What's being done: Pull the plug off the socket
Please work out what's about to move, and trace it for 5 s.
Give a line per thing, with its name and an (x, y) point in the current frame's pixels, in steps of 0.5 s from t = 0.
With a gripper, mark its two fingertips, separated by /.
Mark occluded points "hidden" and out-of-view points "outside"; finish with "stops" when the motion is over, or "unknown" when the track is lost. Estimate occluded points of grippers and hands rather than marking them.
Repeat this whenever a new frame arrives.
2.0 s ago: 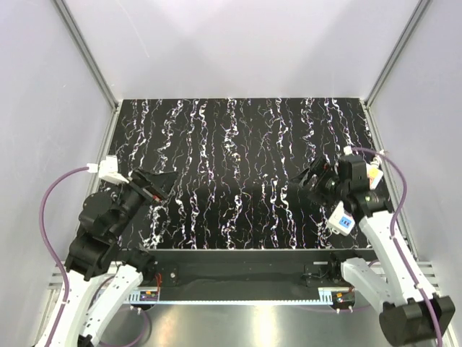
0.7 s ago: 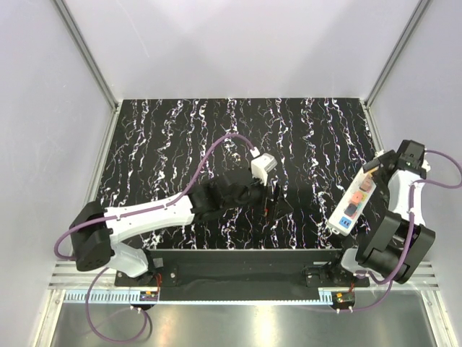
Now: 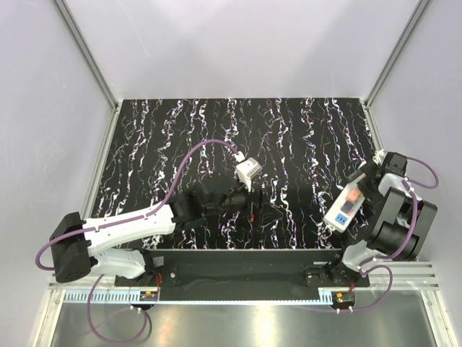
white power strip: (352, 196) (327, 184) (300, 187) (295, 188) stops
salmon pink plug: (353, 194) (326, 180) (299, 185) (293, 187) stops
dark grey plug: (346, 207) (319, 189) (294, 196) (289, 198) stops
robot's left gripper: (267, 199)/(283, 214) (253, 194)/(271, 208) (242, 202)/(262, 211) (253, 214)/(274, 224) (269, 208)/(290, 220) (273, 208)/(289, 216) (292, 209)/(297, 210) (286, 213)/(287, 213) stops
robot's right gripper: (349, 181)/(364, 200) (321, 173)/(338, 187) (289, 179)/(308, 190) (301, 165)/(323, 177) (300, 171)/(323, 183) (300, 177)/(323, 188) (296, 176)/(316, 187) (292, 179)/(303, 184) (289, 180)/(302, 187) (289, 185)/(301, 191) (287, 186)/(298, 191)

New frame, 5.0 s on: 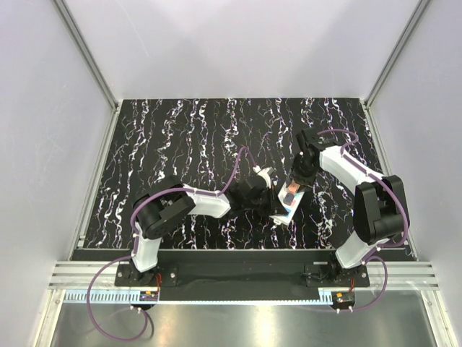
salmon pink plug: (293, 187) (293, 187) (295, 185) (295, 183) (279, 163) (258, 148) (236, 150) (215, 151) (208, 151) stops
robot's left gripper: (286, 213)/(287, 213) (287, 212)/(287, 212) (288, 211)/(288, 211) (288, 211)/(288, 211) (279, 208)/(280, 208) (234, 205)/(239, 205) (204, 208)/(213, 208) (200, 212)/(210, 211) (201, 213)/(211, 212) (227, 215)/(237, 214) (268, 208)/(275, 208)
robot's right gripper: (287, 186)/(297, 191) (289, 187)/(297, 191) (291, 186)/(298, 189) (291, 183)/(298, 187) (287, 158)/(295, 162) (250, 145)/(256, 148) (208, 142)/(213, 144) (205, 148)/(211, 151) (210, 143)/(227, 147) (251, 154)/(275, 157) (283, 179)/(308, 183)

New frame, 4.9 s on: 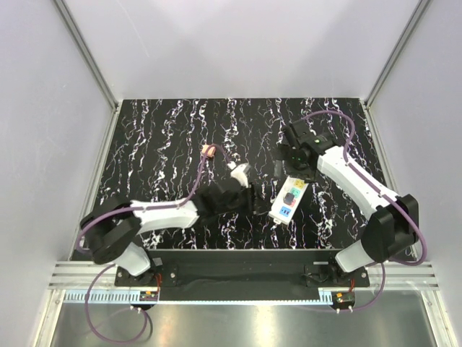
robot's left gripper: (264, 208)/(271, 208) (275, 198)/(285, 200) (280, 196)/(294, 201) (279, 197)/(293, 204) (284, 194)/(297, 200) (284, 198)/(293, 203) (286, 196)/(294, 201) (287, 197)/(293, 200) (286, 196)/(293, 199) (286, 197)/(292, 200) (289, 188)/(295, 190)
robot's right gripper: (279, 178)/(304, 182) (306, 186)/(306, 186) (302, 187)/(302, 187) (302, 187)/(302, 187) (300, 185)/(300, 185) stops

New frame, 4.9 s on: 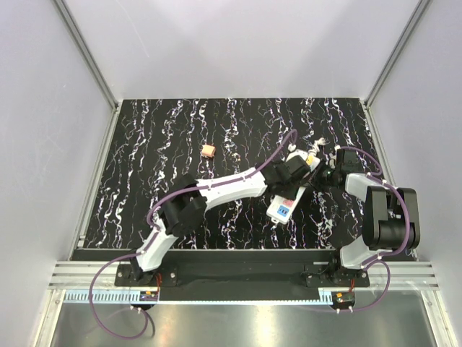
robot's left gripper: (287, 191)/(294, 194) (277, 189)/(284, 192) (221, 177)/(228, 179) (193, 168)/(199, 171) (200, 158)/(205, 161) (200, 163)/(205, 166) (199, 163)/(207, 168) (196, 163)/(212, 171) (234, 173)/(252, 179) (270, 165)/(287, 170) (291, 162)/(304, 168)
robot's right gripper: (299, 184)/(299, 184) (299, 184)/(299, 184) (299, 184)/(299, 184) (299, 184)/(299, 184) (299, 184)/(299, 184) (299, 184)/(299, 184) (299, 184)/(299, 184) (298, 184)/(298, 184) (303, 184)/(303, 184) (317, 176)/(317, 176) (321, 165)/(321, 165)

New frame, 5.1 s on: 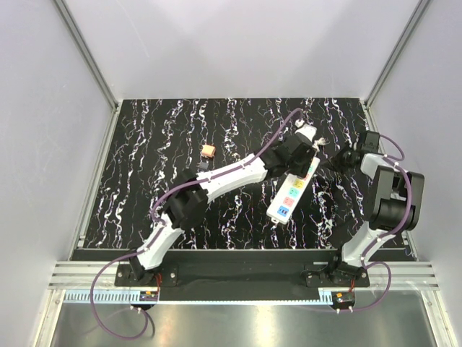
robot's left gripper: (292, 162)/(306, 168) (293, 166)/(307, 173) (293, 164)/(307, 171) (297, 166)/(307, 171) (299, 167)/(307, 170) stops
robot's right gripper: (321, 163)/(321, 163) (318, 159)/(318, 159) (314, 159)/(314, 159) stops

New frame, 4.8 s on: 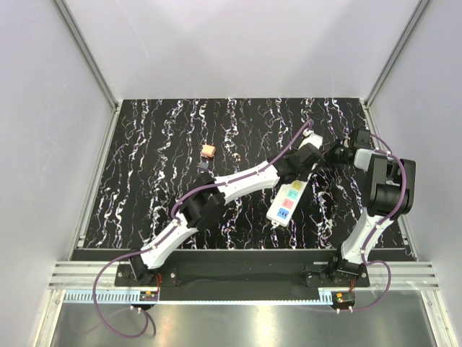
robot's left gripper: (300, 169)/(306, 171) (298, 167)/(304, 168) (312, 161)/(318, 163) (302, 164)/(308, 166) (246, 167)/(252, 170) (192, 183)/(198, 185) (185, 184)/(191, 186) (195, 175)/(201, 177) (198, 170)/(203, 173) (198, 174)/(203, 176) (199, 174)/(204, 177)

